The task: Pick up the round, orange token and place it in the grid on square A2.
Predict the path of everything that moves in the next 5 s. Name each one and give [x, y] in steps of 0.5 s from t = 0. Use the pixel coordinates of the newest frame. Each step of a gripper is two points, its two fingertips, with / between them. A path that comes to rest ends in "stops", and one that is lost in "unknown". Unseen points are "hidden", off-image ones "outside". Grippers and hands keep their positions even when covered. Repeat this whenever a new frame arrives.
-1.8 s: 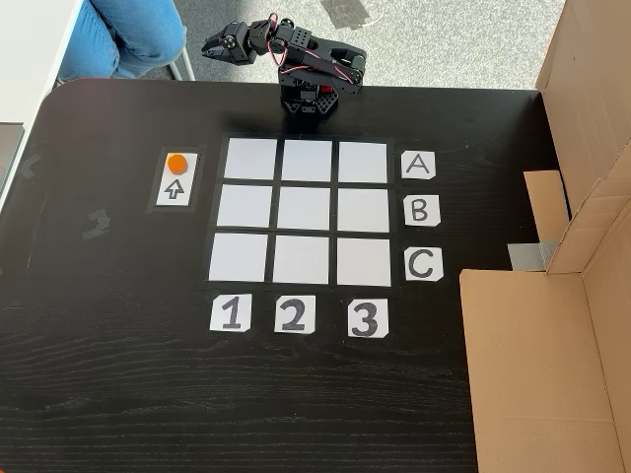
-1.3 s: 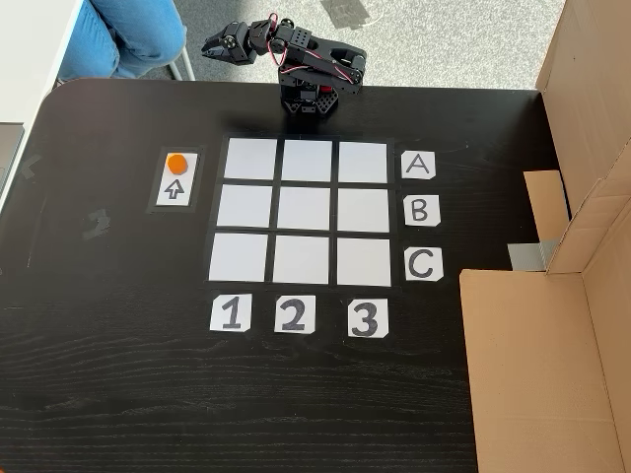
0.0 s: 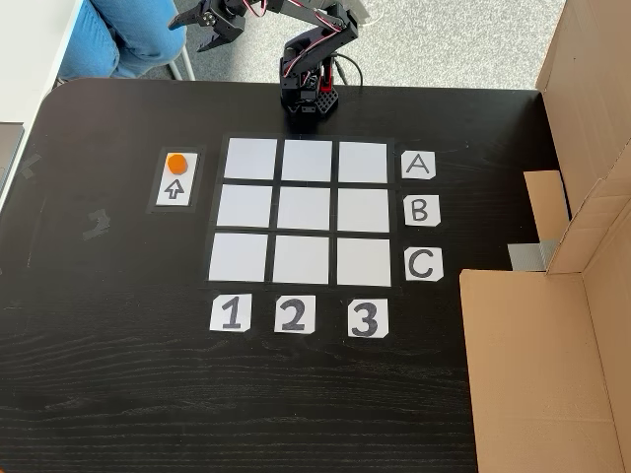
round orange token: [176, 164] [176, 164] [176, 164] [176, 164] [176, 164] [175, 161] [172, 157] [169, 153] [178, 141] [189, 128] [200, 114]
gripper: [195, 51]/[173, 37] [184, 61]/[156, 51] [174, 87]/[141, 84] [179, 120]/[143, 127] [194, 143]/[155, 159] [193, 153]/[154, 170] [193, 161]/[168, 172] [183, 160]/[173, 164] [175, 140]/[165, 142] [183, 119]/[173, 123] [198, 112]/[193, 118]

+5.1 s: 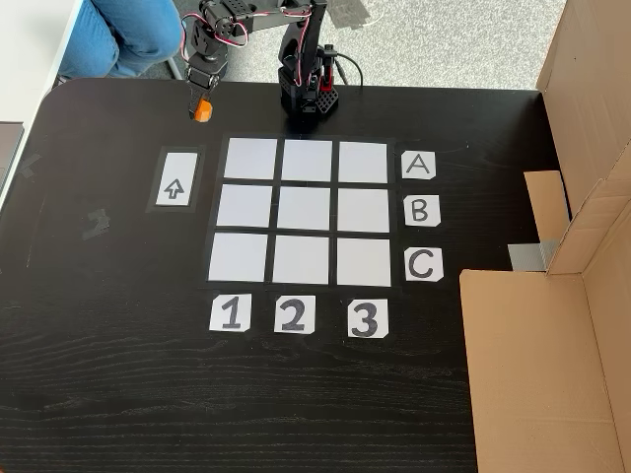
round orange token: [202, 111] [232, 117] [256, 124] [275, 131] [294, 137] [298, 144] [301, 149] stops
gripper: [201, 111]/[196, 117] [229, 118]/[230, 125] [249, 126]/[254, 132] [275, 135]/[283, 140] [288, 141]/[297, 146] [291, 152]/[301, 156] [295, 153]/[305, 157] [292, 152]/[319, 163] [270, 160]/[299, 174] [196, 125]/[201, 124] [144, 42]/[130, 14]

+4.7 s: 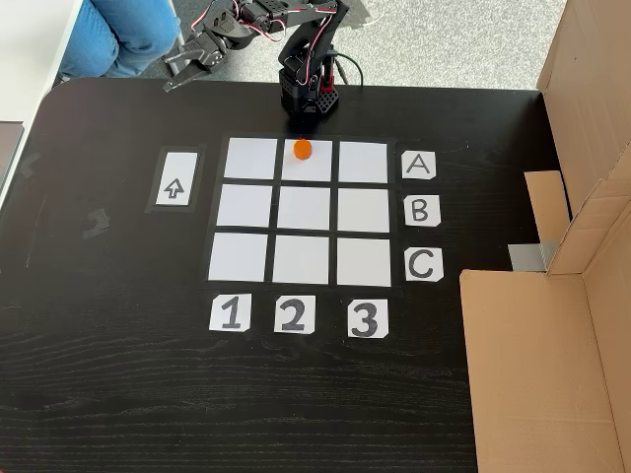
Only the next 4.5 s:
gripper: [171, 97]/[165, 85] [142, 11]/outside [171, 21]/[170, 20] [187, 53]/[187, 53] [195, 72]/[195, 72] stops

